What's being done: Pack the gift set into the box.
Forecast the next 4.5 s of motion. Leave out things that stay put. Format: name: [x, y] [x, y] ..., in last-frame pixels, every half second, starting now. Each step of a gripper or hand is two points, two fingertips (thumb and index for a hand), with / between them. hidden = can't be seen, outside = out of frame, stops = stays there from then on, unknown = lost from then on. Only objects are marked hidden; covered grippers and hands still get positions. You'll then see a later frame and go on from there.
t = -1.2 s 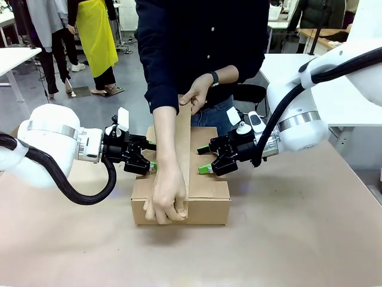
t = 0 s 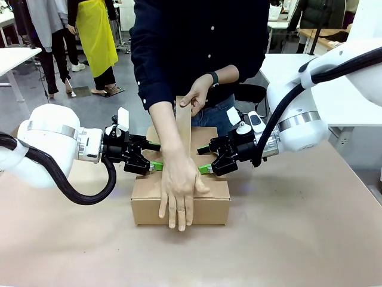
brown packing tape strip: [181, 159] [181, 159] [181, 160] [181, 162] [181, 165] [181, 167] stops
hand on the left: [209, 190]/[189, 224] [204, 152]/[189, 188] [201, 131]/[189, 165] [199, 120]/[189, 151] [198, 120]/[189, 149] [195, 121]/[186, 145] [178, 125]/[172, 139] [167, 130]/[163, 140] [160, 135]/[156, 145] [152, 139]/[150, 151]
hand on the right: [181, 105]/[190, 115] [182, 107]/[192, 117] [181, 104]/[191, 115] [182, 105]/[191, 116] [186, 114]/[192, 122] [191, 122]/[194, 128] [199, 122]/[206, 130] [206, 127]/[214, 136] [213, 134]/[220, 144] [220, 142]/[225, 152]
robot's left gripper: [163, 168]/[161, 148] [163, 168]/[161, 148] [163, 168]/[161, 148] [163, 168]/[161, 148] [163, 168]/[161, 148] [163, 168]/[161, 148] [163, 168]/[161, 148] [163, 168]/[161, 148] [146, 148]/[144, 123] [82, 100]/[75, 77]
robot's right gripper: [198, 153]/[199, 170] [198, 153]/[199, 170] [198, 153]/[199, 170] [198, 154]/[199, 170] [198, 154]/[199, 170] [198, 154]/[199, 170] [198, 154]/[199, 170] [198, 154]/[199, 170] [234, 116]/[232, 133] [315, 86]/[305, 102]

